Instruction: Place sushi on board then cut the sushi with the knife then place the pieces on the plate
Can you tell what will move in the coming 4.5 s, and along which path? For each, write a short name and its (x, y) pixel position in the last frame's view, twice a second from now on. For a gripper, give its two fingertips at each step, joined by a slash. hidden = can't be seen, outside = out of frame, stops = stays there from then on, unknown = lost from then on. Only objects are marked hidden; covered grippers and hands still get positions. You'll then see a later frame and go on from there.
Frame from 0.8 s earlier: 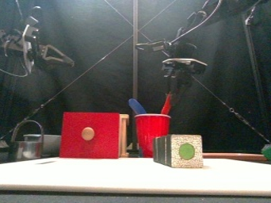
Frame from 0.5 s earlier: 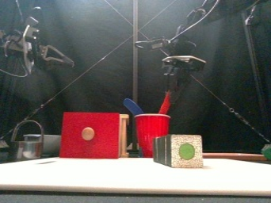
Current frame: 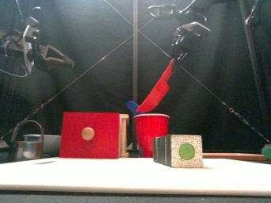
red plastic knife: (159, 90) (155, 74) (156, 74) (156, 71) (157, 63) (158, 65) (159, 67) (158, 76) (158, 85) (157, 90)
red wooden box with knob: (94, 135) (94, 135) (94, 135) (94, 135) (95, 135) (98, 136) stops
left gripper: (74, 64)/(72, 66) (78, 59)/(77, 62) (83, 58)/(81, 62) (90, 67)/(88, 71) (103, 106)/(98, 110) (107, 121)/(103, 123) (104, 124)/(101, 126) (114, 110)/(110, 114) (124, 97)/(119, 102) (129, 89)/(124, 95)
right gripper: (177, 70)/(173, 67) (178, 60)/(176, 56) (181, 64)/(179, 60) (185, 66)/(182, 61) (187, 57)/(184, 53) (188, 59)/(185, 55) (189, 60)/(187, 57) (190, 67)/(188, 64) (192, 74)/(188, 71) (192, 78)/(189, 75)

